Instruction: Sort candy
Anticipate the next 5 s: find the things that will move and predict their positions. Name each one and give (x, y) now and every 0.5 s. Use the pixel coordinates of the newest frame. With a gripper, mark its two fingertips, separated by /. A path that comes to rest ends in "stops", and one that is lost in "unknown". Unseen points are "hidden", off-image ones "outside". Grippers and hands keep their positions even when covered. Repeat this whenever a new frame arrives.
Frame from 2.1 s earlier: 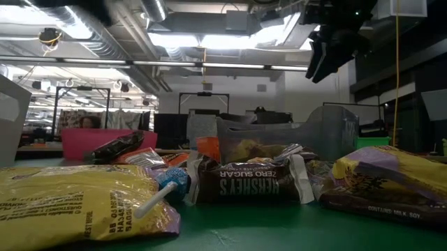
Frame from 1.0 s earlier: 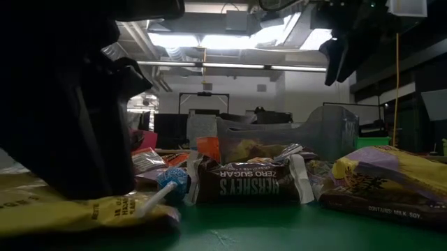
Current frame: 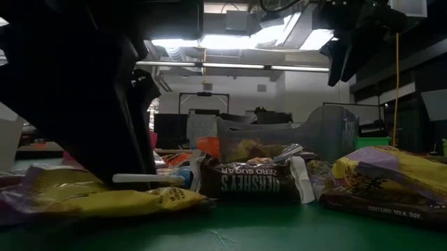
yellow candy packet: (105, 193) (115, 194) (129, 181) (146, 125) (209, 91) (243, 107) (250, 128) (257, 149) stops
blue lollipop: (164, 178) (168, 177) (174, 170) (198, 160) (182, 179) (173, 187) stops
brown Hershey's bar: (251, 179) (252, 178) (254, 177) (260, 177) stops
robot's left gripper: (146, 199)/(134, 208) (142, 209)/(135, 219) (139, 216)/(138, 216) (152, 134)/(152, 134) (221, 94)/(221, 94) (259, 92)/(259, 92) (257, 95)/(260, 94) (261, 91)/(266, 89) (262, 90)/(266, 89) (265, 87)/(269, 85) (268, 82)/(272, 79)
robot's right gripper: (341, 80)/(330, 85) (341, 80)/(330, 85) (342, 80)/(330, 85) (361, 75)/(345, 85) (373, 72)/(356, 85) (384, 65)/(369, 83) (431, 46)/(405, 70) outside outside outside outside

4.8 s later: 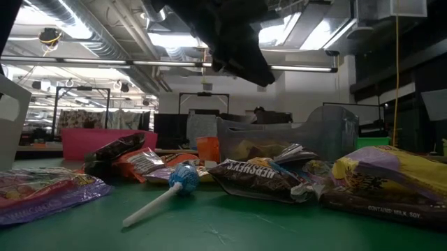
yellow candy packet: hidden hidden (429, 79) (363, 81) (299, 92) (279, 101) (275, 134) (275, 142) stops
dark brown candy bar: (116, 147) (116, 147) (116, 147) (116, 147) (116, 147) (116, 147) (116, 147) (116, 147) (114, 153) stops
robot's left gripper: (267, 84)/(271, 81) (263, 81)/(266, 79) (212, 87)/(214, 83) (166, 102)/(171, 98) (158, 99)/(162, 93) (148, 95)/(151, 88) (148, 95)/(154, 88) (142, 119)/(149, 117) (141, 135)/(148, 136) (130, 151)/(135, 153) (132, 152)/(132, 152)
robot's right gripper: outside outside outside (349, 73)/(348, 72) (298, 94)/(297, 94) (280, 101)/(279, 101) (283, 102)/(276, 100) stops

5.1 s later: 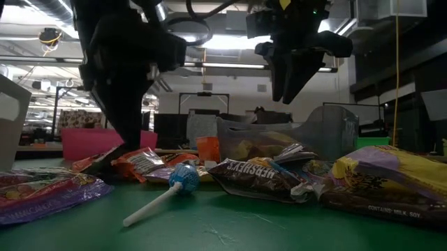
dark brown candy bar: (114, 155) (129, 138) (126, 155) (126, 158) (121, 159) (115, 157) (111, 149) (107, 142) (105, 138) hidden hidden
orange Reese's candy: (94, 163) (93, 164) (92, 165) (92, 165) (85, 163) (80, 162) (77, 162) (75, 162) stops
robot's left gripper: (133, 147)/(133, 147) (142, 110)/(142, 110) (142, 110)/(142, 110) (145, 135)/(149, 135) (137, 156)/(142, 159) (128, 172)/(134, 175) (130, 174)/(130, 174) (129, 166)/(129, 166) (135, 123)/(135, 123) (17, 60)/(17, 60) outside
robot's right gripper: (284, 102)/(275, 100) (284, 102)/(275, 100) (284, 102)/(275, 100) (287, 103)/(278, 100) (324, 94)/(314, 92) (338, 78)/(330, 78) (353, 102)/(347, 102) (352, 112)/(346, 111) stops

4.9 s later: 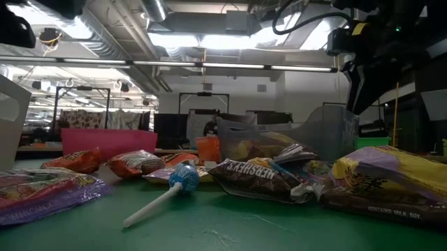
orange Reese's candy: (73, 162) (73, 162) (73, 162) (73, 162) (73, 162) (68, 161) (66, 163) (80, 154) (144, 132) (244, 100) (233, 102)
robot's left gripper: outside outside outside (103, 94)/(110, 88) (94, 128)/(106, 126) (84, 154)/(96, 156) (83, 174)/(91, 178) (95, 164)/(97, 165) (160, 140)/(163, 139) (254, 92)/(256, 90) (241, 93)/(242, 93)
robot's right gripper: (353, 113)/(347, 113) (353, 114)/(348, 113) (353, 114)/(348, 113) (353, 114)/(348, 113) (353, 114)/(348, 113) (353, 114)/(348, 113) (353, 114)/(348, 113) (353, 114)/(347, 113) (353, 114)/(348, 113) (361, 114)/(354, 115) (374, 113)/(364, 116)

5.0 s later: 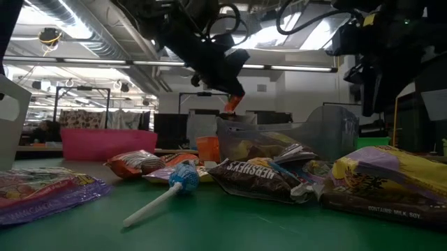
robot's right gripper: (374, 113)/(364, 116) (382, 111)/(371, 115) (383, 111)/(371, 116) (422, 96)/(403, 118) outside outside outside outside outside outside outside

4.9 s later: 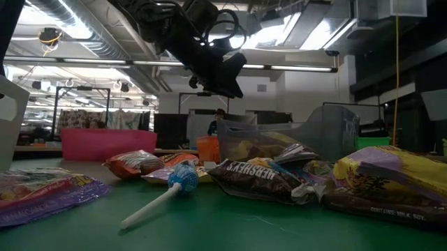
red wrapped candy: hidden (408, 94) (375, 98) hidden hidden hidden hidden hidden hidden hidden hidden
orange and silver candy packet: (133, 164) (133, 164) (133, 164) (133, 164) (133, 164) (133, 164) (133, 164) (133, 164) (136, 162) (141, 160) (145, 158)
robot's left gripper: (235, 96)/(241, 95) (245, 90)/(251, 89) (257, 67)/(263, 64) (256, 60)/(261, 55) (234, 71)/(236, 65) (192, 99)/(189, 95) (168, 119)/(174, 111) (142, 132)/(153, 124) (131, 173)/(142, 170) (133, 173)/(139, 171) (141, 155)/(143, 154)
robot's right gripper: outside outside (377, 96)/(366, 94) (356, 126)/(351, 122) (356, 130)/(352, 127) (358, 131)/(350, 126) stops

